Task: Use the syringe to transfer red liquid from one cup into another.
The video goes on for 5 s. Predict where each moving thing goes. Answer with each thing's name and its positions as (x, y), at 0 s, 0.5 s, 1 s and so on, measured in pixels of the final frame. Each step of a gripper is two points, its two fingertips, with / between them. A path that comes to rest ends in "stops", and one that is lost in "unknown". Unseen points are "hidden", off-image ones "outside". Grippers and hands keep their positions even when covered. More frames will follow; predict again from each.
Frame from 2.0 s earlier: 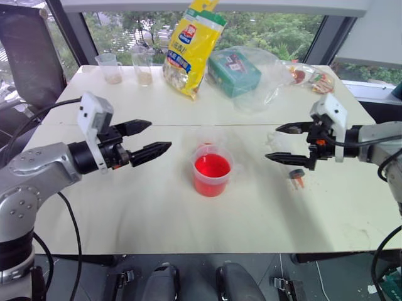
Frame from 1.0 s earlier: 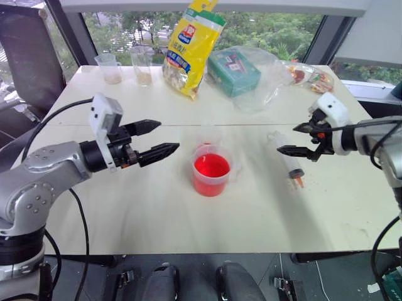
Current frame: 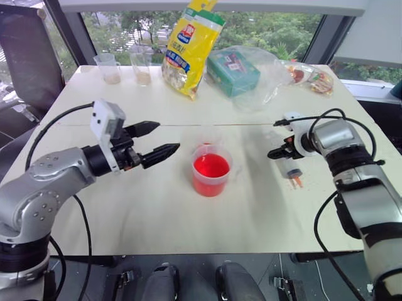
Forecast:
clear plastic syringe: (284, 156) (259, 134) (230, 107) (212, 136) (212, 139) (212, 139) (212, 141) (212, 139) (212, 136) (212, 133) (211, 97)
left gripper: (160, 124)/(180, 144) (165, 113)/(184, 134) (172, 100)/(189, 121) (184, 92)/(200, 114) (193, 106)/(205, 131) (212, 109)/(223, 131) (215, 113)/(219, 117) (216, 108)/(220, 112) (216, 103)/(220, 108) (212, 96)/(221, 117) (175, 89)/(188, 109)
right gripper: (267, 156)/(288, 142) (243, 134)/(261, 122) (213, 109)/(233, 96) (197, 131)/(215, 121) (199, 137)/(216, 125) (199, 139)/(216, 127) (197, 139)/(216, 129) (199, 139)/(217, 129) (200, 140)/(218, 130) (199, 136)/(217, 127) (196, 103)/(216, 95)

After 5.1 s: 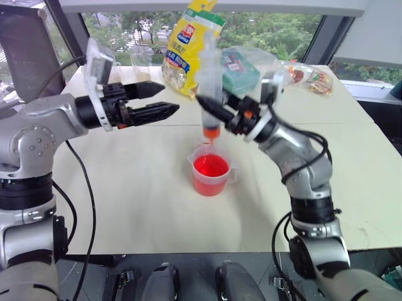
clear plastic syringe: (210, 88) (207, 88) (205, 101) (205, 103) (206, 106) (206, 109) (207, 110) (206, 105) (229, 88) (272, 123) (286, 155)
left gripper: (166, 87)/(180, 106) (171, 75)/(188, 93) (195, 61)/(212, 78) (208, 67)/(220, 79) (211, 73)/(214, 75) (211, 78)/(215, 81) (210, 81)/(215, 85) (191, 80)/(202, 92) (164, 92)/(180, 108) (168, 108)/(185, 123) (170, 113)/(188, 130)
right gripper: (195, 95)/(216, 87) (194, 91)/(212, 85) (192, 104)/(209, 97) (193, 106)/(209, 99) (194, 108)/(210, 101) (194, 110)/(210, 102) (194, 109)/(210, 101) (194, 103)/(211, 95) (216, 84)/(234, 78) (258, 119)/(275, 112) (269, 152)/(291, 141)

